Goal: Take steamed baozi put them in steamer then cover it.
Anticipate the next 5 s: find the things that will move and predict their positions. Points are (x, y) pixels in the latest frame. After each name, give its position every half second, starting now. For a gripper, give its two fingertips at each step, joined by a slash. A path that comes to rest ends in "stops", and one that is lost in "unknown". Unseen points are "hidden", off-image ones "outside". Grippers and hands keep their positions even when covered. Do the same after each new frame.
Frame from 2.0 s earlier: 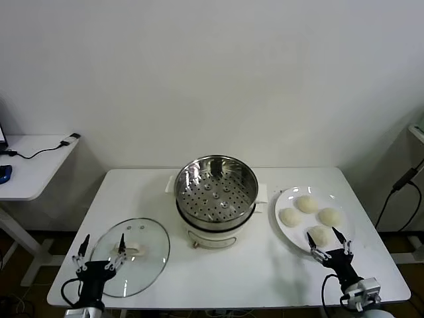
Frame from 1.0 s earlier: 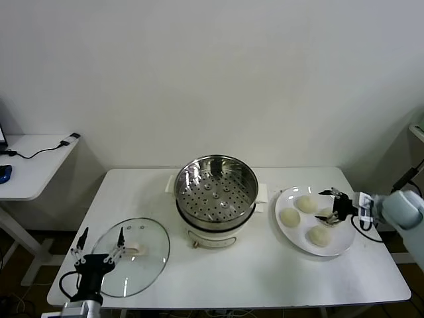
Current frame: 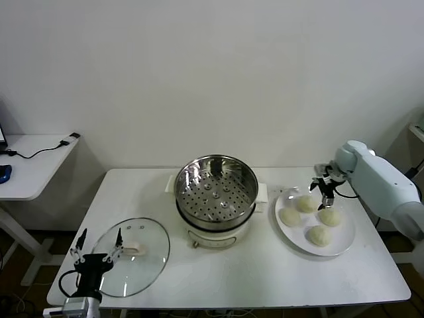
white baozi: (307, 204) (307, 204) (303, 193) (298, 179) (290, 161) (259, 159) (229, 167) (217, 172) (218, 176) stops
robot's left gripper: (86, 229)/(119, 229) (88, 232)/(120, 231) (88, 234)/(121, 233) (86, 236)/(119, 235) (84, 239)/(118, 238) (84, 241)/(117, 239) (82, 242)/(116, 241) (82, 247)/(116, 246) (83, 248)/(116, 247) (83, 246)/(117, 245) (83, 244)/(117, 243)
robot's right gripper: (310, 193)/(317, 213) (307, 198)/(313, 215) (308, 197)/(313, 213) (306, 185)/(312, 201) (276, 143)/(288, 158) (219, 135)/(238, 144) (207, 165)/(227, 167) (206, 178)/(228, 178) (207, 173)/(230, 173) (224, 150)/(248, 159) (271, 160)/(281, 182)

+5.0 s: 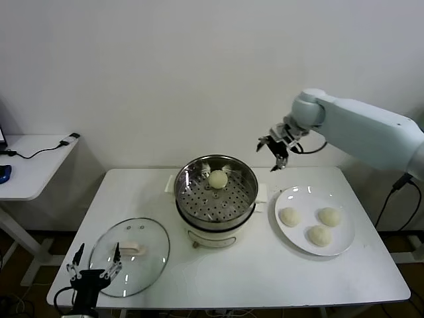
white baozi: (290, 217) (290, 217) (290, 217) (290, 217) (290, 206) (275, 171) (234, 152) (204, 176) (196, 193) (195, 196) (195, 196)
robot's left gripper: (83, 244)/(117, 243) (80, 243)/(115, 242) (80, 247)/(114, 246) (80, 249)/(114, 248) (80, 251)/(114, 250) (87, 249)/(121, 248) (90, 250)/(124, 250) (88, 251)/(122, 251) (89, 251)/(122, 251) (90, 250)/(124, 249) (94, 248)/(127, 248)
robot's right gripper: (271, 160)/(281, 182) (293, 194)/(299, 215) (293, 208)/(297, 229) (289, 209)/(292, 227) (290, 202)/(292, 219) (275, 152)/(277, 169) (223, 145)/(226, 162) (198, 177)/(201, 194) (196, 188)/(200, 208) (204, 177)/(208, 198) (254, 165)/(260, 188)

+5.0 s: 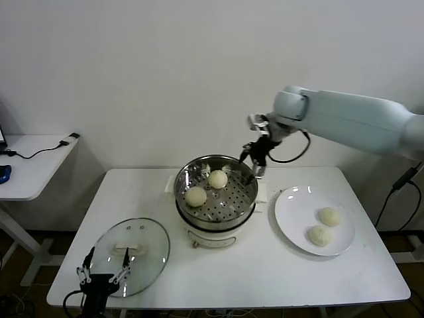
white baozi: (320, 235) (320, 235) (320, 235) (320, 235) (319, 231) (307, 196) (265, 166) (230, 184) (219, 210) stops
robot's left gripper: (94, 248)/(127, 248) (91, 249)/(125, 249) (89, 252)/(123, 252) (89, 254)/(123, 253) (89, 254)/(123, 254) (90, 254)/(124, 254) (94, 254)/(127, 255) stops
robot's right gripper: (254, 165)/(260, 188) (302, 197)/(310, 220) (319, 220)/(328, 243) (317, 226)/(326, 248) (316, 226)/(325, 244) (301, 184)/(315, 199) (247, 153)/(267, 161) (213, 189)/(235, 190) (207, 214)/(231, 213) (206, 207)/(232, 207) (235, 167)/(255, 183)

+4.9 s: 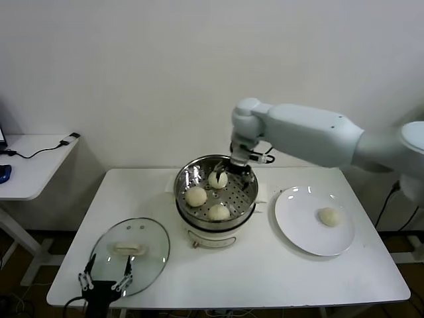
white baozi: (329, 217) (329, 217) (329, 217) (329, 217) (329, 217) (317, 204) (287, 172) (260, 151) (239, 173) (235, 190) (236, 192)
robot's right gripper: (225, 176)/(248, 187) (286, 163)/(296, 185) (324, 194)/(332, 216) (331, 204)/(338, 225) (329, 209)/(335, 229) (329, 208)/(334, 226) (302, 168)/(305, 186) (251, 142)/(253, 160) (238, 168)/(242, 185) (237, 184)/(242, 201) (238, 183)/(243, 203)

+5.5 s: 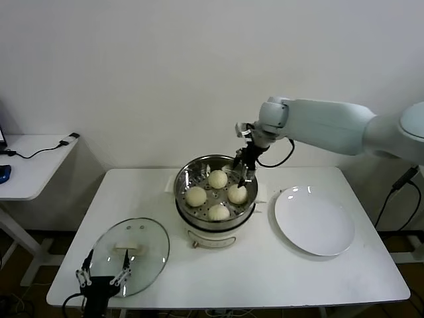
glass lid with white handle: (129, 257) (129, 257) (129, 257) (129, 257) (129, 257) (129, 257) (129, 257) (126, 252) (123, 235) (120, 218) (149, 198)
robot's left gripper: (92, 250)/(126, 250) (88, 246)/(122, 246) (86, 239)/(121, 243) (96, 229)/(116, 245) (120, 234)/(126, 250) (124, 232)/(127, 247) (128, 226)/(131, 239) (129, 230)/(130, 234) (114, 223)/(115, 225) (102, 195)/(103, 197) (148, 169)/(149, 171)
robot's right gripper: (235, 165)/(239, 186) (241, 145)/(237, 168) (263, 149)/(247, 165) (299, 174)/(278, 182) (318, 194)/(296, 199) (322, 202)/(299, 206) (321, 206)/(298, 211) (317, 208)/(294, 214) (318, 206)/(295, 213) (317, 204)/(295, 211) (315, 202)/(293, 210)

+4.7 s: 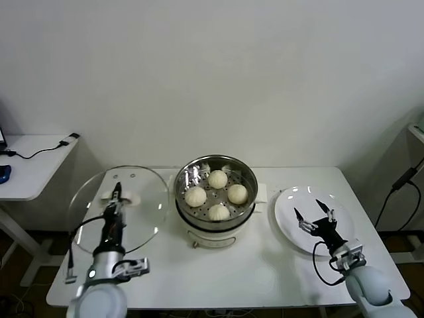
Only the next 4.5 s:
glass lid with white handle: (119, 211) (170, 189) (211, 182) (213, 184) (215, 186) stops
robot's left gripper: (117, 184)/(118, 185) (168, 162)/(169, 164) (210, 156)/(210, 157) (218, 159)/(218, 161) (218, 162)/(218, 164) (218, 164)/(218, 166) (218, 164)/(218, 170) (210, 161)/(212, 179) (172, 168)/(184, 188) (111, 197)/(139, 208)

